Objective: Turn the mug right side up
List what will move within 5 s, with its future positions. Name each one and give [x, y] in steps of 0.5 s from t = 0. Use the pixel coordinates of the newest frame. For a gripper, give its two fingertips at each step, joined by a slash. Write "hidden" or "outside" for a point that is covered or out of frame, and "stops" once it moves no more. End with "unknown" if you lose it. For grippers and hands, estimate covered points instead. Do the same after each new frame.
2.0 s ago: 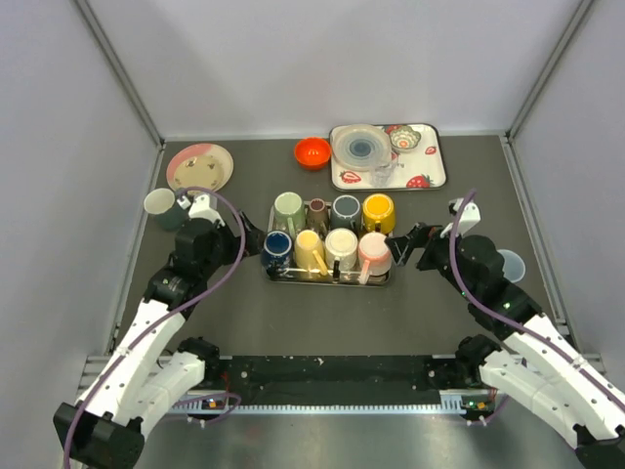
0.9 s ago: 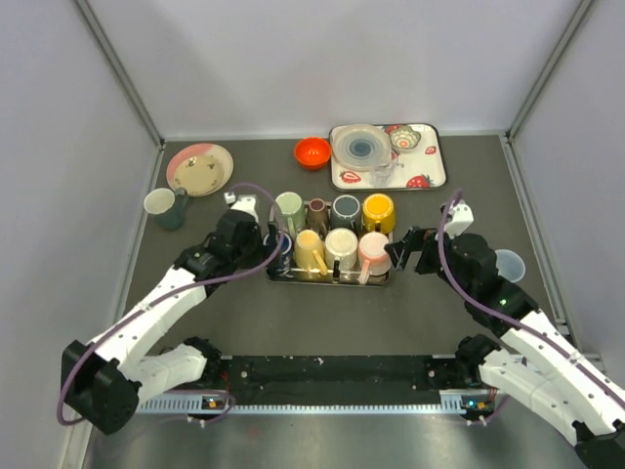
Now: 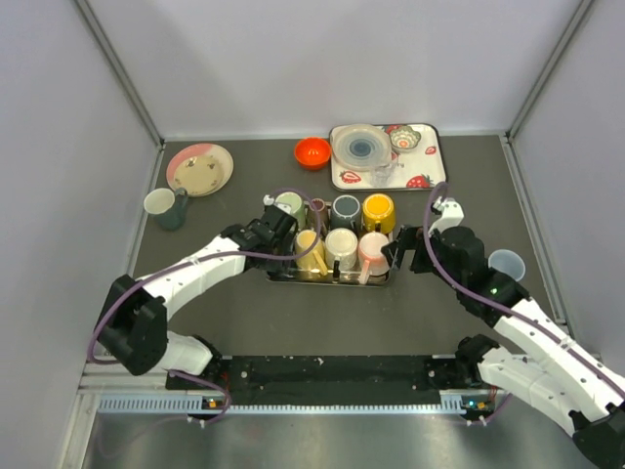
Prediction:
dark blue mug: [277, 251] [277, 251] [277, 251] [277, 251] [273, 243] [276, 211] [307, 197] [323, 201] [330, 206] [328, 203] [327, 200]
left gripper: [287, 266]/[272, 258] [285, 268]/[272, 262] [281, 268]/[273, 265] [279, 268]/[273, 265] [277, 261]/[272, 258] [279, 238]/[276, 233] [306, 227]/[304, 223] [322, 231]/[320, 227] stops
right gripper: [381, 248]/[394, 270] [381, 248]/[394, 270] [381, 248]/[394, 270] [381, 249]/[394, 271] [381, 250]/[394, 271] [374, 248]/[385, 264] [356, 246]/[364, 254] [342, 247]/[346, 253] [333, 235]/[336, 240] [329, 233]/[331, 237] [329, 232]/[331, 237]

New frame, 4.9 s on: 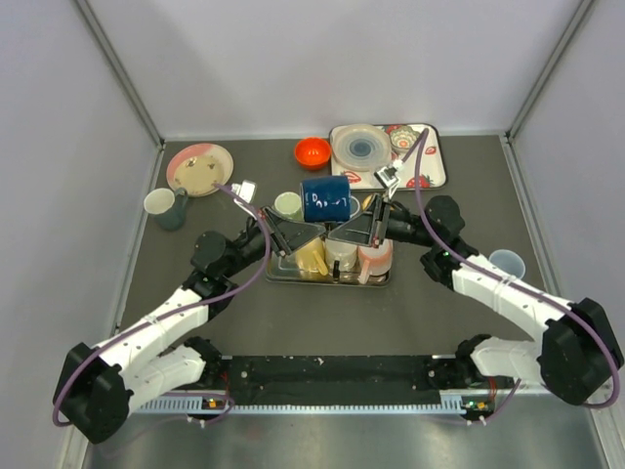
dark blue mug: [325, 200] [342, 196] [439, 180] hidden hidden hidden hidden [473, 179] stops
left gripper: [326, 232]/[324, 228] [322, 237]/[319, 232] [305, 236]/[302, 230] [287, 243]/[283, 237] [283, 250]/[279, 243] [286, 253]/[281, 246] [288, 253]/[282, 246] [297, 261]/[293, 251] [317, 264]/[308, 256] [322, 266]/[311, 260] [320, 266]/[309, 263]
right gripper: [327, 233]/[329, 237] [341, 229]/[344, 234] [430, 209]/[434, 213] [459, 199]/[464, 204] [459, 188]/[465, 193] [454, 184]/[464, 192] [450, 181]/[467, 196] [419, 182]/[433, 193] [401, 224]/[413, 237] [400, 233]/[410, 248] [400, 236]/[410, 253]

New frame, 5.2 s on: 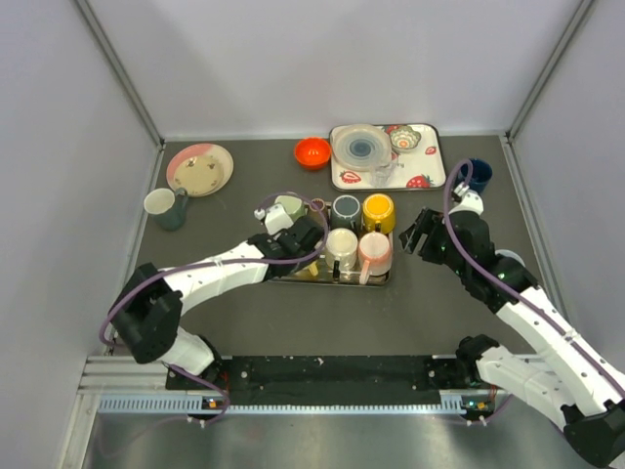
pale yellow mug: [307, 252] [301, 252] [301, 251] [298, 251] [286, 252] [306, 233] [333, 229] [339, 228] [334, 220] [337, 215] [346, 206]
left gripper: [315, 266]/[306, 263] [307, 266]/[299, 264] [305, 266]/[297, 264] [299, 267]/[293, 265] [289, 270]/[284, 266] [308, 256]/[305, 252] [333, 253]/[330, 249] [337, 252]/[335, 248] [333, 246]/[330, 242] [328, 246]/[324, 241] [308, 246]/[303, 240]
right gripper: [399, 236]/[409, 253] [397, 238]/[407, 255] [396, 240]/[407, 256] [395, 243]/[405, 259] [384, 253]/[394, 267] [357, 261]/[365, 269] [344, 265]/[348, 271] [336, 259]/[339, 264] [331, 254]/[334, 258] [334, 250]/[337, 254] [370, 231]/[373, 236]

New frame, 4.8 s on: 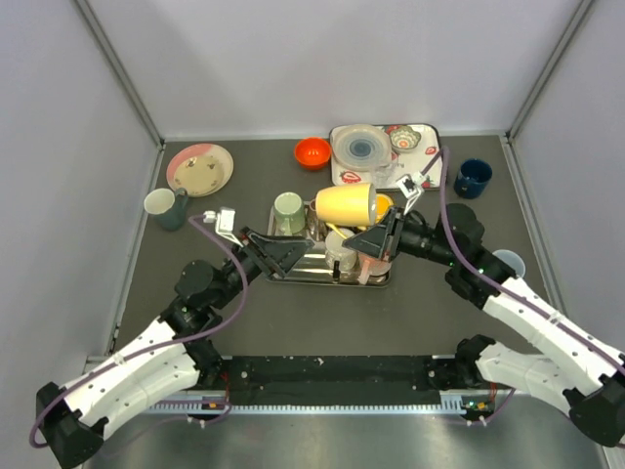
pale yellow mug: [346, 206] hidden hidden hidden hidden hidden [510, 184] stops
left gripper: [314, 245]/[310, 239] [294, 247]/[289, 242] [279, 250]/[275, 244] [279, 253]/[275, 246] [285, 257]/[281, 249] [288, 258]/[285, 250] [291, 261]/[288, 252] [311, 266]/[307, 254] [342, 267]/[335, 252] [344, 269]/[332, 265] [335, 267]/[328, 264]
right gripper: [342, 241]/[345, 246] [428, 209]/[432, 214] [492, 187]/[497, 192] [489, 198]/[495, 203] [485, 197]/[494, 204] [482, 193]/[499, 206] [459, 189]/[476, 203] [419, 212]/[431, 225] [402, 242]/[411, 258] stops

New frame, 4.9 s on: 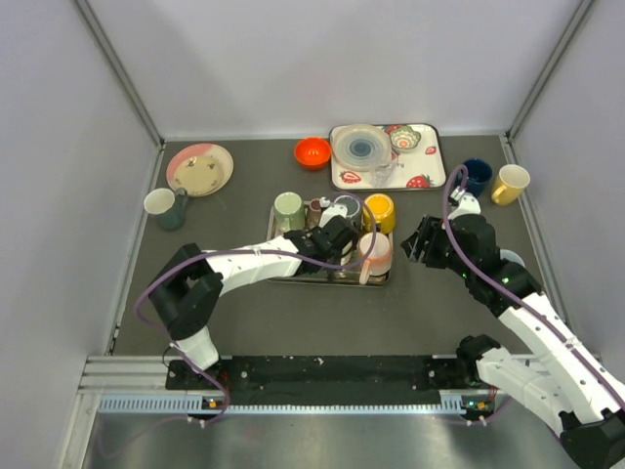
cream mug with black handle: [339, 248] [330, 247] [326, 230] [335, 221] [345, 223] [343, 218] [340, 216] [388, 200] [439, 196] hidden hidden
left gripper: [337, 267]/[329, 264] [324, 268]/[319, 264] [321, 256]/[317, 252] [332, 249]/[329, 244] [340, 250]/[337, 246] [340, 247]/[337, 243] [338, 248]/[334, 243] [319, 244]/[314, 239] [299, 243]/[294, 239] [293, 249]/[288, 245] [290, 254]/[285, 249]
right gripper: [400, 244]/[412, 261] [392, 248]/[406, 264] [369, 253]/[381, 263] [354, 264]/[360, 270] [346, 256]/[349, 261] [339, 252]/[342, 255] [338, 251]/[341, 255] [382, 232]/[386, 237] [427, 223]/[432, 228] [442, 227]/[448, 231] [454, 226]/[463, 232]

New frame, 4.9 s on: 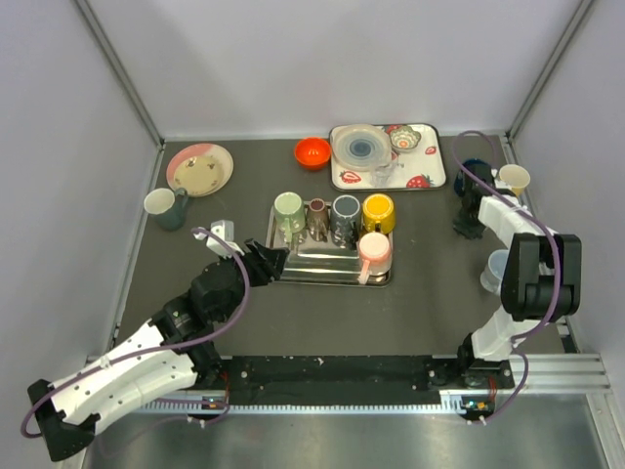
pink mug: [375, 255] [375, 255] [375, 255] [375, 255] [375, 255] [374, 255] [373, 256] [370, 254] [341, 234] [330, 224] [337, 222]
left gripper: [290, 253]/[285, 248] [292, 256]/[287, 250] [305, 262]/[301, 254] [341, 268]/[333, 260] [372, 275]/[361, 266] [368, 275]/[357, 268] [363, 275]/[354, 270] [358, 274]/[350, 271] [338, 260]/[334, 256] [330, 251]/[327, 247] [336, 250]/[333, 245]
right gripper: [454, 227]/[461, 232] [454, 221]/[470, 234] [439, 205]/[455, 220] [419, 227]/[434, 243] [401, 248]/[415, 265] [402, 249]/[416, 266] [403, 250]/[416, 267] [402, 252]/[415, 268] [382, 257]/[393, 268] [365, 269]/[370, 276] [353, 264]/[357, 271]

